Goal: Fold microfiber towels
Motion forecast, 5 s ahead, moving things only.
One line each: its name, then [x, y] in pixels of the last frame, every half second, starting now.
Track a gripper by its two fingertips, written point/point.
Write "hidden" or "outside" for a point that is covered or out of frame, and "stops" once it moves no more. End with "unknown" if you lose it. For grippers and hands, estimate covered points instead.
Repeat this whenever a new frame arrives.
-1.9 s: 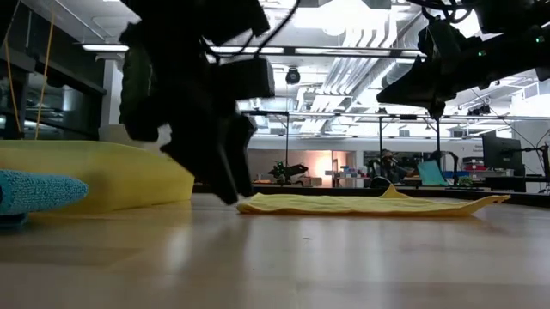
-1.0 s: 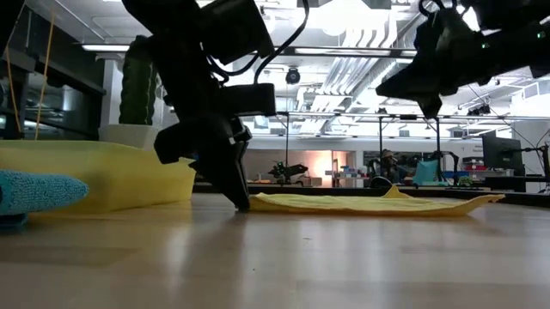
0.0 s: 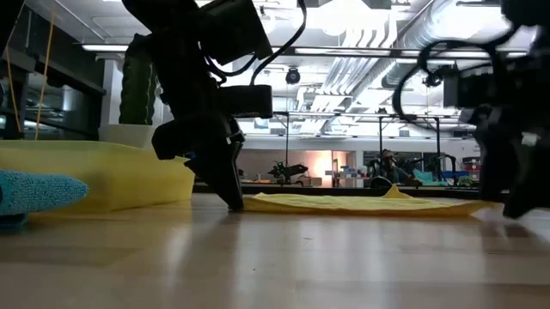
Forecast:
yellow microfiber towel: [355, 204] [355, 204] [354, 204] [354, 204] [353, 204] [354, 204] [353, 204] [353, 200] [351, 192] [348, 179] [344, 185]
robot's left gripper: [241, 210]/[241, 210] [239, 212]/[239, 212] [238, 212]/[238, 212] [236, 213]/[236, 213] [233, 213]/[233, 213] [230, 212]/[230, 212] [230, 212]/[230, 212] [228, 211]/[228, 211] [213, 169]/[213, 169] [242, 128]/[242, 128] [249, 167]/[249, 167]
robot's right gripper: [511, 215]/[487, 200] [488, 201]/[474, 188] [489, 208]/[473, 195] [487, 209]/[473, 198] [483, 202]/[482, 201] [500, 213]/[484, 201] [483, 215]/[464, 202] [490, 221]/[488, 220] [510, 150]/[510, 150] [453, 146]/[453, 146] [421, 163]/[421, 163]

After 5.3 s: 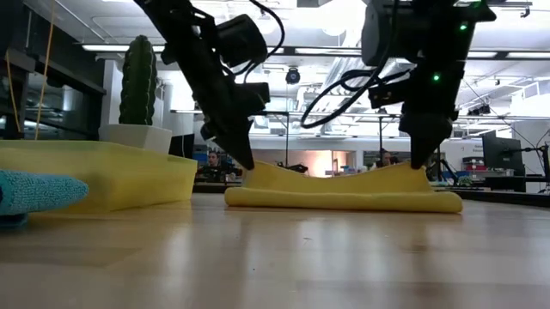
yellow microfiber towel: [342, 191] [342, 192] [342, 197] [342, 200] [342, 200] [343, 201] [343, 202] [346, 198] [352, 186] [351, 184] [343, 189]
robot's left gripper: [251, 167]/[251, 167] [252, 169]/[252, 169] [250, 158]/[255, 160] [244, 173]/[238, 173] [245, 195]/[240, 202] [243, 203]/[238, 210] [239, 207]/[237, 210] [227, 208]/[227, 208] [255, 148]/[255, 148] [250, 171]/[250, 171] [248, 180]/[248, 180]
robot's right gripper: [417, 167]/[417, 167] [412, 167]/[412, 167] [415, 164]/[417, 155] [434, 145]/[428, 139] [438, 139]/[431, 134] [444, 177]/[434, 170] [455, 214]/[444, 206] [480, 214]/[479, 213] [469, 156]/[469, 156] [456, 174]/[456, 174] [440, 176]/[440, 176]

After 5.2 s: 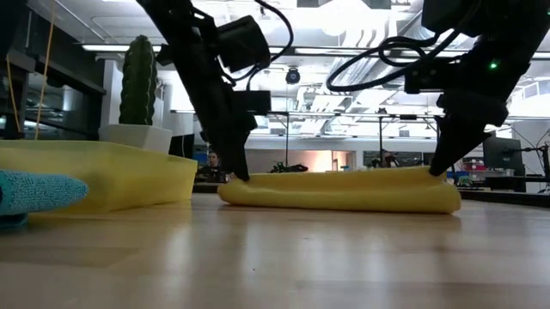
yellow microfiber towel: [340, 191] [337, 195] [335, 198] [335, 198] [334, 198] [334, 198] [335, 198] [343, 199] [368, 198] [383, 198] [395, 197]
robot's left gripper: [246, 178]/[246, 179] [242, 166]/[245, 168] [247, 161]/[251, 157] [258, 150]/[262, 151] [267, 105]/[274, 102] [264, 102]/[271, 100] [265, 102]/[271, 99] [265, 102]/[271, 99] [265, 102]/[271, 99] [264, 102]/[271, 100] [268, 112]/[275, 110]
robot's right gripper: [435, 173]/[435, 172] [443, 173]/[444, 166] [468, 162]/[484, 163] [451, 193]/[473, 200] [420, 180]/[442, 195] [424, 166]/[447, 179] [416, 182]/[441, 194] [433, 207]/[457, 213] [463, 210]/[482, 208] [466, 210]/[480, 208] [490, 193]/[490, 193]

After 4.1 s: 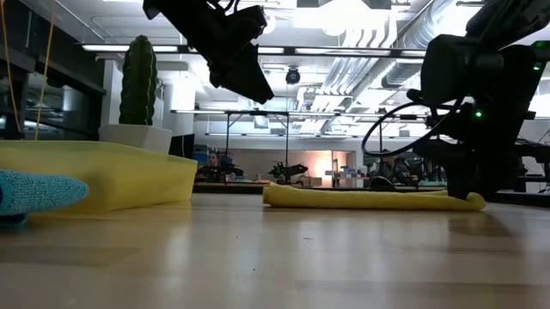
yellow microfiber towel: [374, 198] [386, 197] [397, 196] [404, 195] [391, 193] [378, 190] [366, 188] [358, 188] [350, 189] [343, 189] [343, 189]
robot's left gripper: [265, 101]/[272, 99] [264, 102]/[271, 100] [280, 127]/[286, 125] [315, 200]/[316, 200] [315, 204]/[315, 204] [315, 205]/[315, 205] [315, 205]/[315, 205] [313, 204]/[313, 204] [303, 185]/[303, 185] [295, 175]/[295, 176] [319, 141]/[319, 141]
robot's right gripper: [462, 210]/[480, 208] [470, 209]/[481, 207] [485, 187]/[485, 187] [476, 179]/[476, 179] [423, 141]/[423, 141] [370, 153]/[370, 153] [345, 168]/[345, 168] [333, 159]/[344, 165] [345, 138]/[360, 144] [360, 151]/[373, 152] [373, 170]/[385, 171]

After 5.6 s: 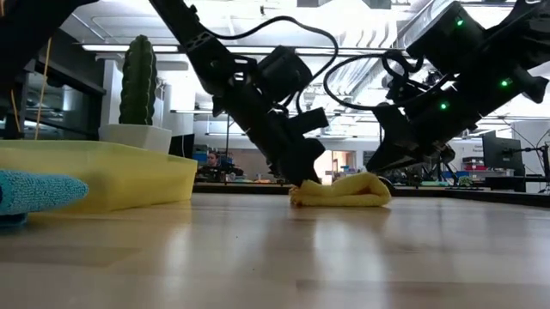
robot's left gripper: [321, 195]/[321, 195] [320, 196]/[320, 196] [319, 196]/[319, 196] [319, 196]/[319, 196] [319, 196]/[319, 196] [319, 196]/[319, 196] [315, 118]/[315, 118] [310, 142]/[312, 141] [327, 172]/[336, 167] [320, 169]/[329, 162] [317, 146]/[323, 140]
robot's right gripper: [369, 169]/[374, 170] [398, 200]/[398, 200] [372, 161]/[372, 161] [379, 197]/[379, 197] [389, 176]/[389, 176] [390, 147]/[390, 147] [389, 143]/[389, 143] [389, 143]/[389, 143] [389, 144]/[389, 144] [389, 144]/[389, 144] [393, 150]/[393, 150]

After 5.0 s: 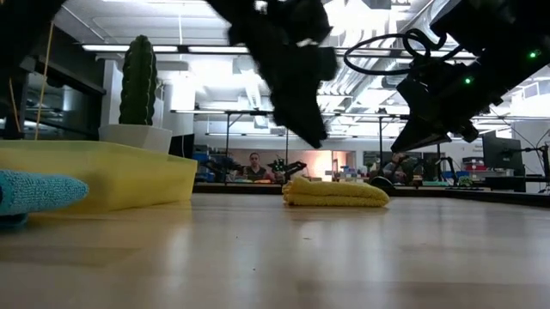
yellow microfiber towel: [335, 192] [334, 192] [333, 192] [328, 190] [296, 159] [225, 102] [174, 87] [156, 116] [139, 144] [128, 164] [127, 172]
robot's left gripper: [317, 146]/[323, 140] [241, 62]/[241, 44] outside outside outside outside outside outside outside stops
robot's right gripper: [393, 150]/[393, 150] [381, 160]/[389, 164] [358, 180]/[379, 197] [349, 193]/[368, 208] [325, 170]/[325, 170] [255, 33]/[255, 33] [167, 39]/[167, 39] [127, 85]/[127, 85] [163, 132]/[163, 132] [152, 158]/[152, 158] [153, 150]/[161, 149]

